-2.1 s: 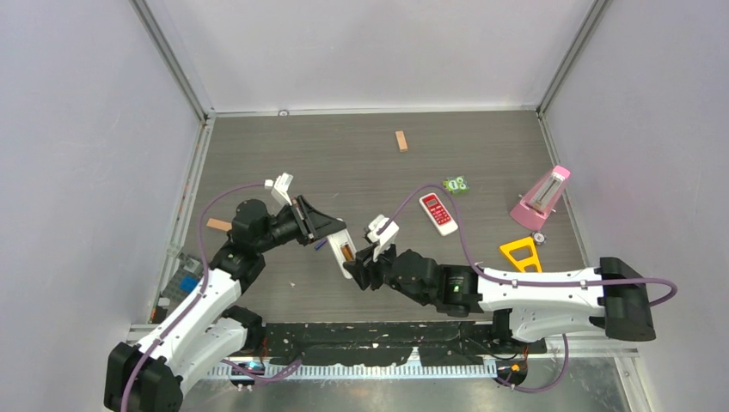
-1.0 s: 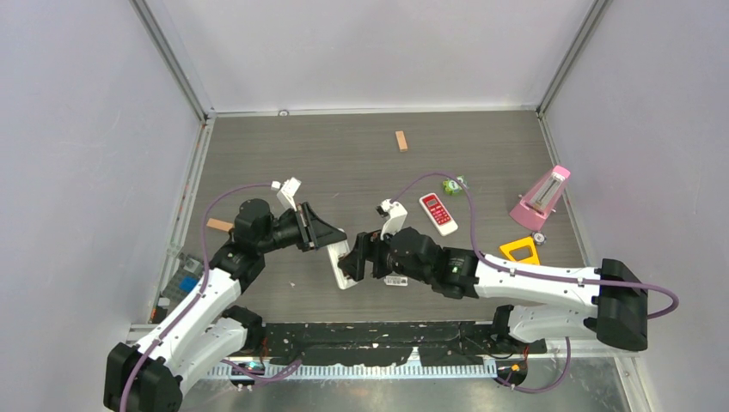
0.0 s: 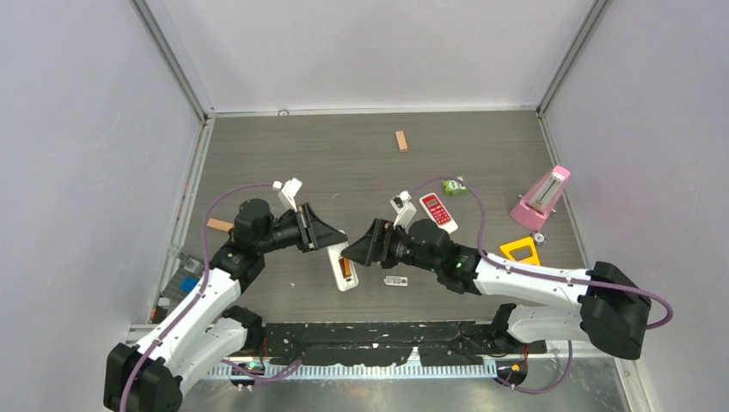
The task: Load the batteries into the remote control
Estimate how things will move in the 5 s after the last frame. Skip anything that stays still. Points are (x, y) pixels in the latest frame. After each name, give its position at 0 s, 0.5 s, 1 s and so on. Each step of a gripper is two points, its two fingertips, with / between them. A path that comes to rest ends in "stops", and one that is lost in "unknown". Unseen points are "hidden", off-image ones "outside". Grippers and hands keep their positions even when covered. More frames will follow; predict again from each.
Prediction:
white remote control: (342, 263) (342, 263) (342, 263) (341, 262) (341, 261) (341, 261) (341, 260) (339, 256) (309, 244) (272, 252) (261, 255)
orange battery: (346, 267) (346, 268) (346, 269) (346, 269) (346, 269) (346, 268) (346, 267) (342, 262) (312, 250) (277, 258) (267, 260)
robot's left gripper: (343, 237)/(346, 236) (343, 237)/(346, 236) (342, 236)/(345, 235) (343, 235)/(345, 235) (342, 235)/(345, 234) (342, 233)/(344, 232) (342, 233)/(344, 232) (342, 230)/(344, 230) (312, 220)/(317, 221) (264, 229)/(270, 228) (255, 235)/(262, 233)
robot's right gripper: (343, 253)/(360, 253) (343, 257)/(358, 258) (341, 257)/(353, 257) (342, 259)/(350, 258) (340, 259)/(345, 259) (341, 261)/(344, 259) (341, 263)/(346, 261) (351, 271)/(361, 266) (353, 260)/(367, 256) (320, 252)/(338, 250) (313, 246)/(331, 246)

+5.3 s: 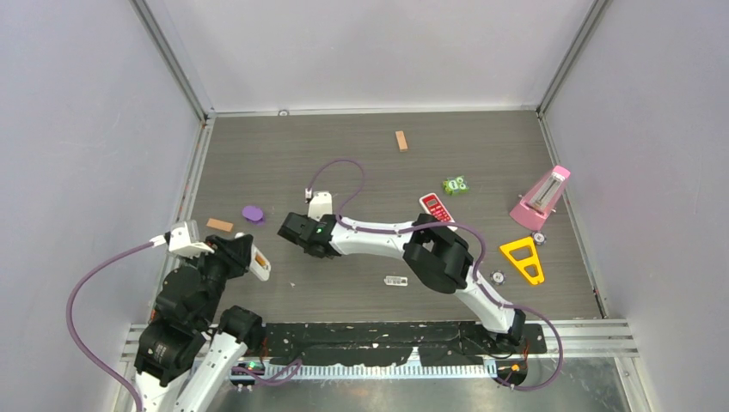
white remote control: (254, 257) (256, 257) (277, 255) (316, 251) (345, 241) (354, 234) (353, 234) stops
orange battery: (261, 262) (263, 262) (282, 260) (320, 257) (348, 245) (357, 236) stops
blue-purple battery: hidden hidden (347, 248) (357, 259) (363, 251) hidden hidden hidden (355, 242) stops
robot's left gripper: (243, 236)/(249, 234) (246, 236)/(253, 234) (264, 233)/(270, 232) (313, 227)/(317, 227) (340, 214)/(341, 214) (346, 208)/(346, 205) (346, 209)/(345, 206) (347, 211)/(346, 208) (344, 214)/(342, 210) stops
robot's right gripper: (315, 244)/(326, 243) (327, 248)/(330, 247) (349, 250)/(351, 249) (362, 262)/(362, 258) (364, 247)/(365, 244) (364, 242)/(366, 240) (360, 241)/(363, 238) (359, 239)/(369, 230) (369, 236)/(387, 224) (361, 248)/(372, 238) (359, 247)/(365, 241)

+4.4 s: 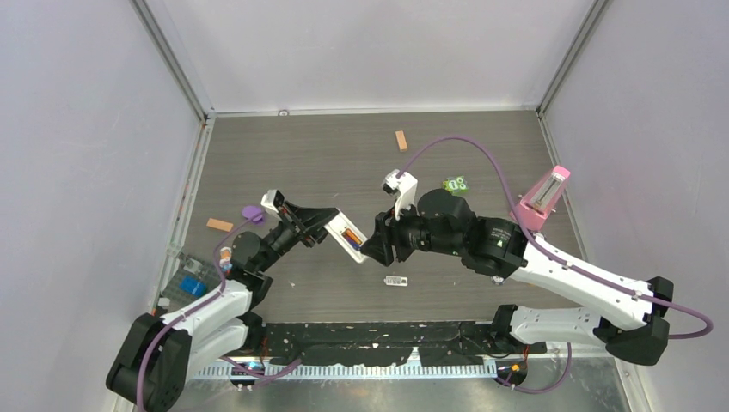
orange battery: (353, 238) (353, 239) (354, 241) (353, 242) (352, 240) (354, 241) (353, 242) (350, 243) (348, 248) (347, 251) (345, 254)
blue-purple battery: (351, 240) (351, 242) (351, 243) (351, 244) (350, 243) (352, 243) (351, 244) (348, 245) (345, 250) (343, 253) (342, 255)
robot's right gripper: (362, 248)/(373, 238) (359, 247)/(366, 241) (357, 246)/(363, 241) (355, 245)/(361, 240) (354, 248)/(368, 236) (364, 250)/(374, 238) (359, 250)/(368, 239) (355, 252)/(363, 243) (350, 256)/(359, 247) (346, 249)/(359, 239) (350, 264)/(367, 245)

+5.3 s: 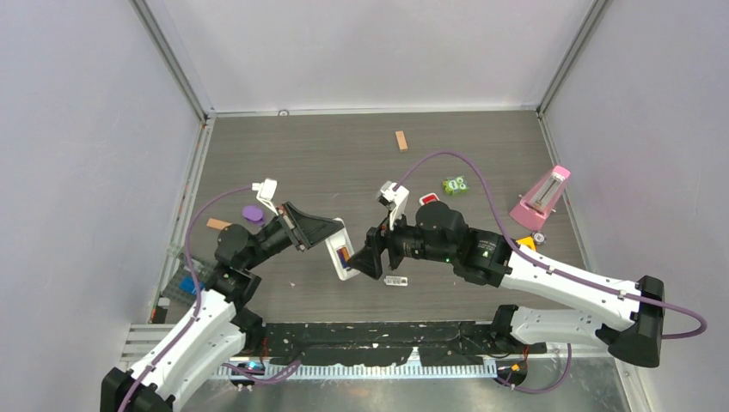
white remote control: (342, 250) (328, 250) (338, 255) (347, 261) (349, 269) (348, 272) (346, 273) (345, 273) hidden hidden (344, 271)
orange battery: (345, 256) (333, 254) (343, 259) (353, 264) (355, 270) (353, 273) (350, 274) (350, 274) hidden hidden (351, 269)
blue-purple battery: (342, 257) (329, 256) (340, 261) (351, 265) (352, 272) (350, 275) (348, 276) (347, 277) hidden hidden (351, 271)
robot's left gripper: (341, 222)/(342, 222) (325, 222)/(328, 221) (326, 237)/(329, 235) (340, 237)/(343, 234) (335, 250)/(342, 241) (332, 252)/(340, 235) (307, 265)/(323, 240) (293, 266)/(310, 250) (283, 255)/(303, 240) (273, 255)/(293, 240) (273, 256)/(294, 239)
robot's right gripper: (348, 262)/(365, 242) (376, 255)/(397, 242) (384, 272)/(402, 263) (380, 267)/(399, 260) (384, 271)/(403, 264) (385, 284)/(404, 277) (389, 286)/(406, 280) (390, 291)/(394, 289) (343, 309)/(346, 306) (349, 292)/(351, 291) (367, 285)/(371, 283)

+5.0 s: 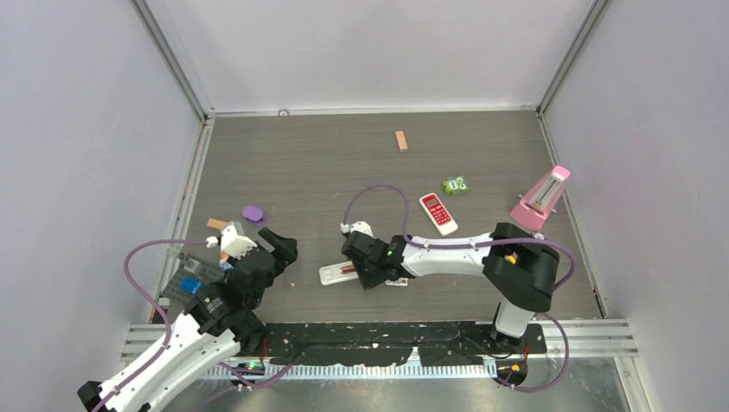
white battery cover: (395, 280) (395, 279) (394, 277) hidden hidden hidden (398, 261) (397, 262) (398, 261) (387, 246) (375, 235)
robot's left gripper: (273, 256)/(294, 240) (272, 257)/(293, 240) (272, 257)/(293, 241) (272, 257)/(293, 241) (271, 257)/(293, 240) (259, 250)/(285, 235) (252, 249)/(279, 235) (252, 249)/(279, 235) (252, 249)/(279, 235) (261, 246)/(290, 236) (305, 240)/(332, 241)
robot's right gripper: (364, 283)/(367, 281) (386, 292)/(393, 289) (396, 289)/(397, 289) (398, 271)/(398, 271) (396, 269)/(404, 264) (396, 273)/(405, 253) (394, 268)/(399, 251) (392, 270)/(395, 257) (392, 263)/(395, 254) (387, 253)/(390, 247) (366, 223)/(373, 222)

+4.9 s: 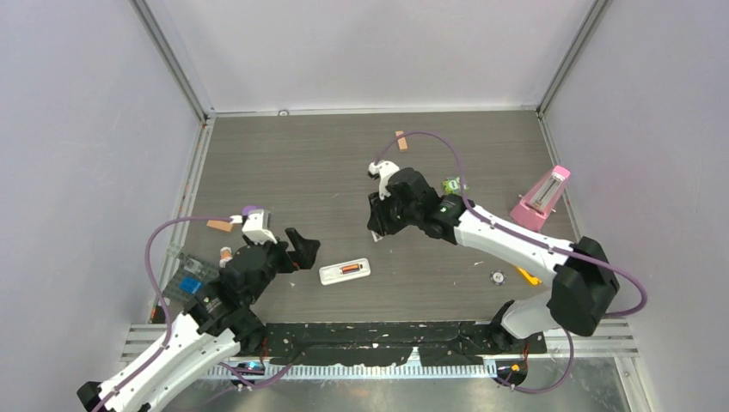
white battery cover: (375, 232) (375, 242) (371, 241) (369, 239) (370, 236) (373, 244) (374, 258) (373, 263) (370, 266) (358, 267) (352, 266)
robot's left gripper: (289, 243)/(318, 241) (332, 239)/(354, 247) (355, 243)/(371, 253) (366, 242)/(370, 243) (365, 241)/(366, 241) (368, 250)/(368, 250) (370, 265)/(370, 265) (366, 268)/(367, 268) (346, 261)/(360, 262) (314, 271)/(335, 265) (300, 277)/(323, 270)
robot's right gripper: (371, 226)/(377, 222) (376, 235)/(381, 239) (374, 230)/(376, 237) (374, 233)/(375, 240) (379, 225)/(387, 245) (388, 255)/(401, 245) (381, 260)/(385, 254) (379, 262)/(380, 261) (378, 264)/(379, 264) (363, 265)/(364, 265) (355, 261)/(356, 261)

